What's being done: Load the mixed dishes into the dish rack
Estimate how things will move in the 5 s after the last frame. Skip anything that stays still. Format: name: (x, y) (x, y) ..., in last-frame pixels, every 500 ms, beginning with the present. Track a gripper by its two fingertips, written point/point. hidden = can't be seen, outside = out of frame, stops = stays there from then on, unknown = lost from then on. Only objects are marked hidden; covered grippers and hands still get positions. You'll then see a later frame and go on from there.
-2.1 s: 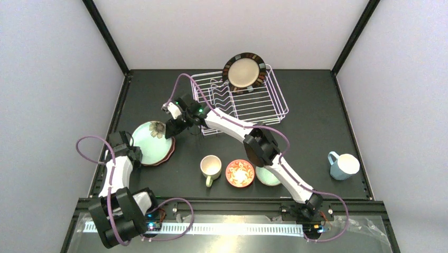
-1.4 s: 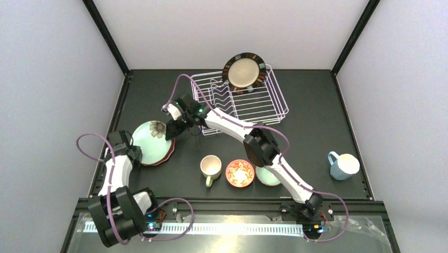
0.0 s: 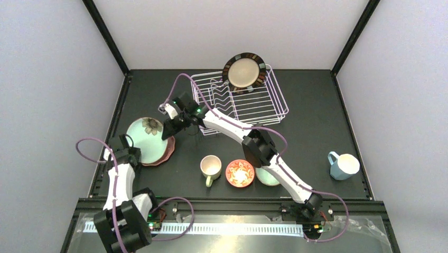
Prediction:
mint green flower plate: (147, 140) (147, 140) (146, 141) (152, 149) (154, 152) (158, 145) (161, 131) (170, 112) (174, 105) (176, 102) (176, 99)
left gripper: (140, 152)/(140, 161) (141, 152)/(140, 161) (142, 151)/(141, 161) (142, 148)/(140, 159) (142, 146)/(140, 157) (143, 144)/(141, 154) (142, 137)/(140, 148) (141, 122)/(139, 133) (148, 105)/(147, 115) (154, 101)/(153, 109) (159, 102)/(157, 108)
right gripper: (162, 139)/(166, 139) (163, 139)/(166, 139) (163, 139)/(167, 139) (163, 138)/(167, 138) (164, 138)/(168, 138) (169, 132)/(172, 132) (174, 120)/(177, 120) (184, 102)/(187, 104) (190, 96)/(192, 98) (191, 94)/(194, 95) (192, 91)/(195, 92)

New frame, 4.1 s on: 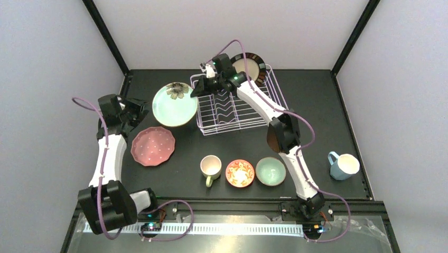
mint green flower plate: (175, 104) (176, 102) (176, 98) (174, 96) (174, 93) (174, 91) (175, 90) (172, 87) (192, 73) (205, 73) (213, 74)
left gripper: (150, 101)/(149, 111) (155, 101)/(153, 109) (160, 103)/(158, 108) (164, 98)/(162, 103) (168, 94)/(165, 99) (167, 94)/(165, 99) (168, 93)/(165, 97) (165, 91)/(162, 95) (185, 75)/(182, 78) (198, 72)/(195, 75) (206, 72)/(203, 75)
right gripper: (190, 96)/(193, 97) (192, 93)/(195, 95) (191, 90)/(194, 92) (190, 88)/(193, 90) (190, 86)/(193, 88) (192, 85)/(194, 87) (195, 83)/(198, 86) (210, 78)/(213, 81) (248, 72)/(251, 76) (266, 77)/(271, 81) (272, 83)/(277, 87)

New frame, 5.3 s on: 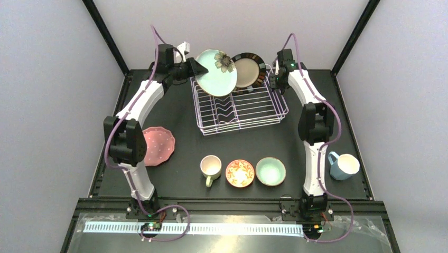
mint green flower plate: (216, 73) (218, 73) (221, 73) (225, 75) (230, 79) (233, 80) (237, 81) (240, 83) stops
left gripper: (209, 71)/(206, 73) (211, 71)/(209, 73) (215, 69)/(213, 72) (220, 70)/(217, 73) (223, 75)/(221, 77) (226, 79)/(223, 80) (229, 82)/(226, 82) (232, 86)/(230, 84) (234, 87)/(231, 86) stops
right gripper: (270, 86)/(274, 89) (267, 87)/(272, 90) (267, 86)/(271, 89) (266, 86)/(269, 89) (264, 87)/(267, 89) (263, 85)/(267, 87) (264, 80)/(267, 83) (263, 76)/(266, 80) (262, 78)/(266, 83) (263, 74)/(267, 82) (263, 73)/(267, 82)

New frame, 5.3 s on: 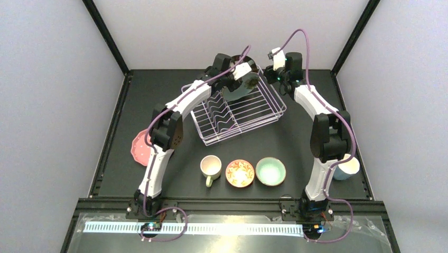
left gripper: (233, 91)/(231, 89) (233, 86)/(230, 84) (230, 79)/(227, 78) (221, 69)/(216, 70) (191, 70)/(186, 76) (162, 106)/(162, 115) (149, 124)/(152, 133) (149, 125)/(150, 137) (152, 125)/(151, 137) stops
right gripper: (263, 73)/(267, 82) (262, 73)/(266, 81) (262, 68)/(266, 75) (249, 63)/(254, 72) (211, 73)/(218, 82) (176, 117)/(184, 122) (167, 140)/(174, 144) (165, 142)/(172, 146) (166, 140)/(173, 145) stops

